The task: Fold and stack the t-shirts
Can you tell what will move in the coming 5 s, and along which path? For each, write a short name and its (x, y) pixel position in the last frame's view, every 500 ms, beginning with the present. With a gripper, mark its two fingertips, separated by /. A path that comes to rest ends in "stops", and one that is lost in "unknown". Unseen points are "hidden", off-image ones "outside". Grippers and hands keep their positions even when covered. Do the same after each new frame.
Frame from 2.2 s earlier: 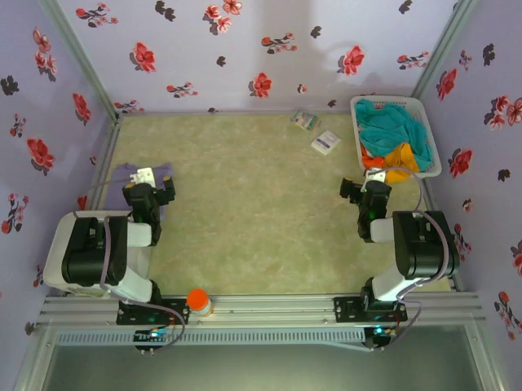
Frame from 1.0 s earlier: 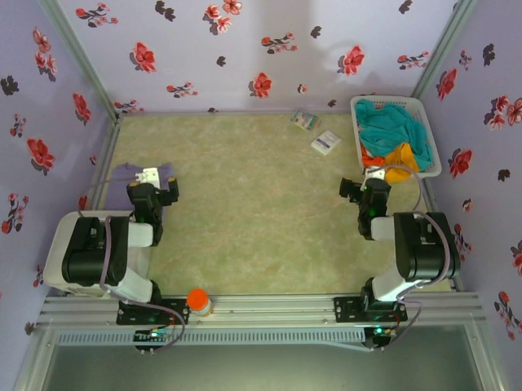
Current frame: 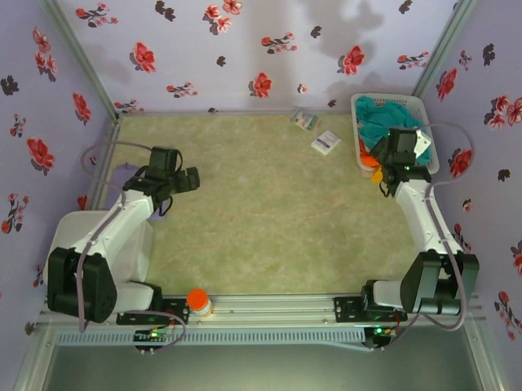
teal t-shirt: (392, 129) (392, 129) (392, 129) (392, 129) (392, 129) (391, 126) (391, 122) (372, 120) (320, 152) (308, 175) (300, 193)
robot's left gripper: (164, 181)/(192, 176) (176, 187)/(192, 184) (180, 195)/(197, 191) (180, 197)/(197, 193) (180, 198)/(197, 193) (180, 198)/(197, 194) (184, 197)/(202, 193) (185, 197)/(203, 193) (185, 186)/(203, 182) (188, 190)/(206, 185) (218, 207)/(235, 204)
robot's right gripper: (386, 148)/(409, 167) (378, 131)/(394, 145) (366, 131)/(382, 142) (367, 138)/(382, 144) (375, 145)/(375, 145) (385, 119)/(385, 119) (405, 101)/(405, 101) (402, 75)/(402, 75) (293, 142)/(293, 142) (241, 205)/(262, 196) (267, 182)/(298, 178)

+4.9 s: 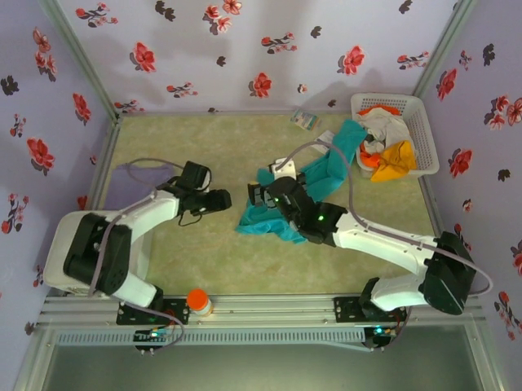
teal t-shirt: (300, 193) (300, 193) (298, 193) (280, 190) (262, 179) (243, 168) (241, 167) (242, 167) (245, 167) (248, 172) (250, 184)
robot's left gripper: (210, 207)/(228, 202) (238, 187)/(253, 184) (260, 188)/(261, 187) (223, 169)/(223, 169) (204, 136)/(216, 136) (195, 180)/(212, 178) (194, 215)/(210, 212) (192, 221)/(208, 218) (207, 211)/(216, 209) (209, 208)/(209, 208) (198, 236)/(198, 236)
robot's right gripper: (256, 182)/(288, 175) (300, 190)/(329, 196) (328, 197)/(352, 209) (334, 197)/(358, 210) (333, 197)/(358, 210) (320, 185)/(346, 197) (313, 164)/(335, 173) (319, 172)/(319, 172) (332, 177)/(332, 177) (339, 179)/(339, 179) (345, 180)/(345, 180)

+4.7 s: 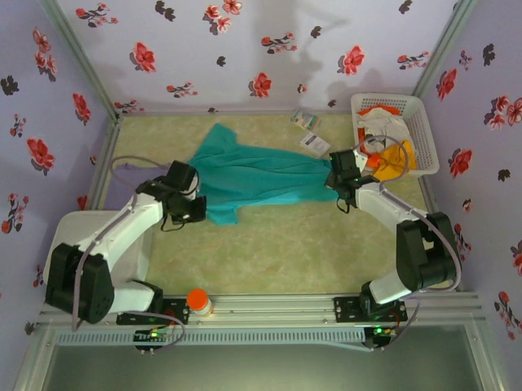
teal t-shirt: (250, 177) (250, 191) (253, 196) (253, 196) (253, 196) (253, 196) (262, 202) (269, 208) (270, 209) (272, 208) (276, 207)
robot's left gripper: (202, 216)/(202, 216) (197, 248)/(201, 247) (197, 210)/(206, 209) (192, 214)/(201, 213) (192, 216)/(200, 216) (192, 215)/(200, 214) (191, 215)/(199, 214) (191, 216)/(200, 215) (193, 243)/(205, 241) (203, 258)/(214, 254) (221, 231)/(221, 231)
robot's right gripper: (343, 179)/(343, 179) (342, 187)/(349, 190) (339, 194)/(354, 200) (332, 200)/(342, 203) (335, 201)/(335, 201) (341, 194)/(341, 194) (356, 221)/(356, 221) (351, 235)/(370, 247) (321, 205)/(342, 216) (310, 201)/(328, 211) (310, 203)/(328, 212)

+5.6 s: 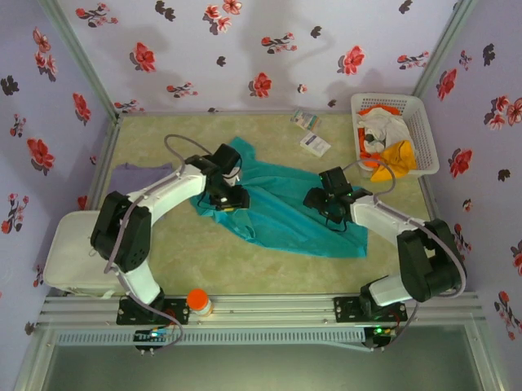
teal t-shirt: (280, 204) (280, 204) (280, 204) (280, 204) (280, 204) (280, 204) (280, 204) (277, 206) (266, 214) (259, 218) (259, 218)
robot's left gripper: (233, 208)/(245, 207) (196, 209)/(210, 205) (192, 225)/(205, 221) (206, 224)/(217, 218) (222, 219)/(232, 213) (228, 212)/(236, 206) (235, 207)/(235, 207) (222, 216)/(222, 216) (197, 263)/(197, 263) (189, 276)/(203, 266) (196, 207)/(210, 201)
robot's right gripper: (310, 201)/(328, 211) (267, 209)/(285, 206) (246, 228)/(256, 222) (248, 224)/(248, 224) (248, 220)/(248, 220) (248, 221)/(248, 221) (249, 221)/(249, 220) (244, 229)/(245, 228) (236, 233)/(252, 222) (262, 215)/(283, 210) (313, 199)/(331, 203)

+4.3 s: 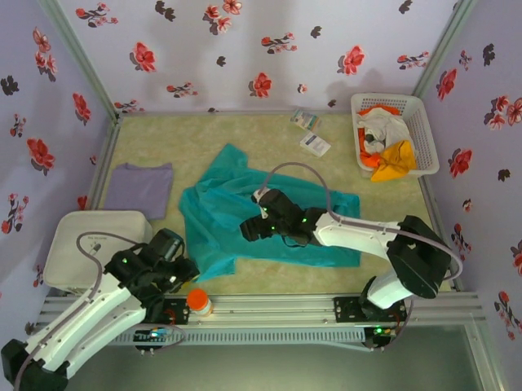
teal t-shirt: (259, 218) (259, 218) (259, 218) (259, 218) (259, 218) (260, 218) (264, 215) (268, 213) (268, 213) (265, 209) (260, 200)
robot's left gripper: (189, 281)/(196, 275) (197, 240)/(211, 233) (198, 184)/(211, 179) (195, 162)/(209, 158) (208, 149)/(221, 147) (217, 152)/(224, 150) (226, 153)/(226, 153) (188, 124)/(188, 124) (216, 151)/(228, 150) (219, 156)/(219, 156) (195, 137)/(195, 137)
robot's right gripper: (246, 226)/(265, 217) (286, 206)/(306, 206) (338, 201)/(350, 205) (332, 198)/(340, 201) (333, 191)/(333, 191) (334, 181)/(334, 181) (339, 169)/(339, 169) (345, 155)/(345, 155) (345, 156)/(345, 156) (343, 157)/(343, 157) (342, 148)/(342, 148)

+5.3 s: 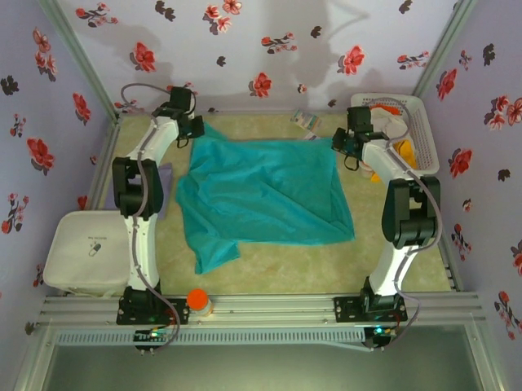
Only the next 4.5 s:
teal t-shirt: (258, 194) (256, 195) (256, 195) (256, 195) (260, 199) (264, 202) stops
robot's left gripper: (194, 132)/(196, 132) (181, 151)/(196, 148) (180, 210)/(195, 208) (188, 239)/(203, 237) (183, 262)/(199, 259) (186, 261)/(198, 259) (182, 250)/(202, 247) (178, 180)/(195, 175) (199, 156)/(211, 153) (205, 165)/(215, 162)
robot's right gripper: (339, 143)/(343, 145) (331, 158)/(348, 166) (324, 200)/(333, 203) (322, 203)/(326, 205) (330, 199)/(330, 199) (353, 202)/(354, 202) (344, 196)/(365, 205) (322, 213)/(342, 220) (263, 219)/(282, 219) (207, 227)/(225, 224)

